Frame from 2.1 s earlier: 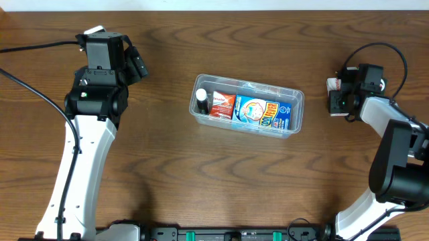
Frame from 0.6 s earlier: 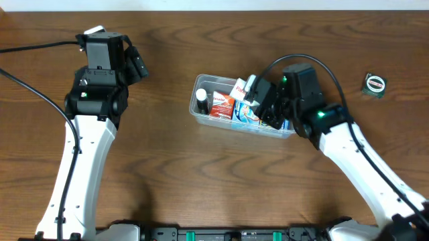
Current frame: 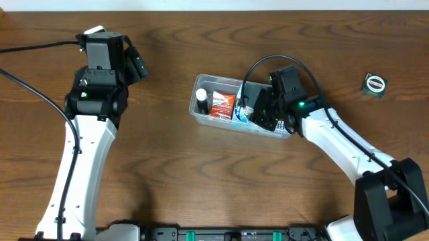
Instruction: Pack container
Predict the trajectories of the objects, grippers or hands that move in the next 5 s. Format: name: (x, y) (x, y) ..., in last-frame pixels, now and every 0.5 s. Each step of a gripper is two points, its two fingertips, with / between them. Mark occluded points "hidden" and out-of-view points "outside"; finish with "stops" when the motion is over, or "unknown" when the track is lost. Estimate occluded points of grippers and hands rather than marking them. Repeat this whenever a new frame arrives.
white Panadol box: (259, 112) (259, 111) (260, 111) (259, 111) (251, 114) (248, 116) stops
right gripper: (254, 120)/(263, 104) (260, 119)/(266, 104) (266, 118)/(270, 103) (264, 118)/(268, 102) (257, 117)/(260, 101) (257, 111)/(257, 96) (273, 116)/(272, 99) (284, 125)/(283, 109) (284, 131)/(284, 119) stops

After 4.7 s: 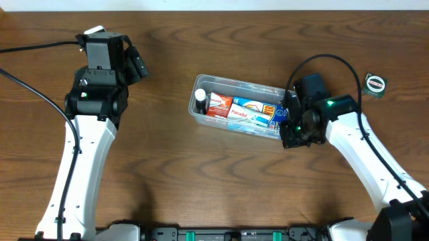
white Panadol box: (248, 117) (249, 115) (250, 112) (250, 109) stops
right gripper: (284, 135)/(284, 125) (282, 132)/(283, 121) (283, 127)/(284, 116) (285, 123)/(286, 112) (303, 120)/(305, 107) (359, 110)/(363, 95) (380, 96)/(390, 80) (368, 92)/(381, 77) (362, 94)/(379, 78) (364, 94)/(379, 78) (368, 94)/(378, 77)

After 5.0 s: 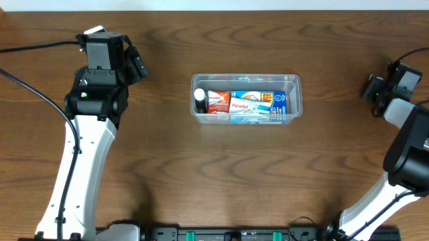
small green box with round white label: (375, 85) (375, 86) (361, 63) (304, 70) (281, 81) (282, 90) (283, 98) (283, 98) (283, 100) stops
right gripper: (368, 94)/(378, 77) (369, 95)/(378, 78) (355, 76)/(362, 57) (301, 83)/(306, 64) (278, 93)/(282, 74) (280, 101)/(282, 82) (280, 107)/(282, 89) (279, 107)/(282, 88) (278, 108)/(281, 87) (278, 104)/(280, 81) (299, 99)/(315, 83)

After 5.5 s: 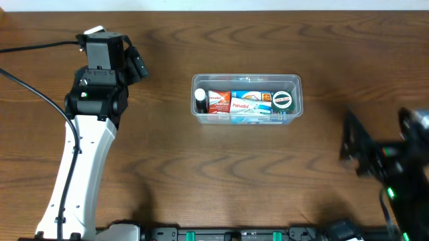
right gripper: (348, 108)/(404, 110) outside outside outside (301, 148)/(342, 136) (289, 145)/(326, 136) (284, 145)/(319, 138) (282, 147)/(318, 138) stops

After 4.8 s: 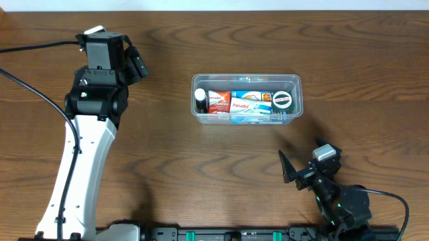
left gripper: (94, 79)/(136, 64) (94, 79)/(136, 64) (94, 79)/(136, 64) (94, 79)/(136, 64) (94, 79)/(136, 64) (91, 103)/(134, 88) (91, 136)/(132, 119) (96, 149)/(135, 131) (101, 145)/(140, 131) (110, 136)/(148, 132) (105, 137)/(144, 132)
right gripper: (279, 150)/(317, 138) (282, 149)/(320, 137) (302, 139)/(342, 134) stops

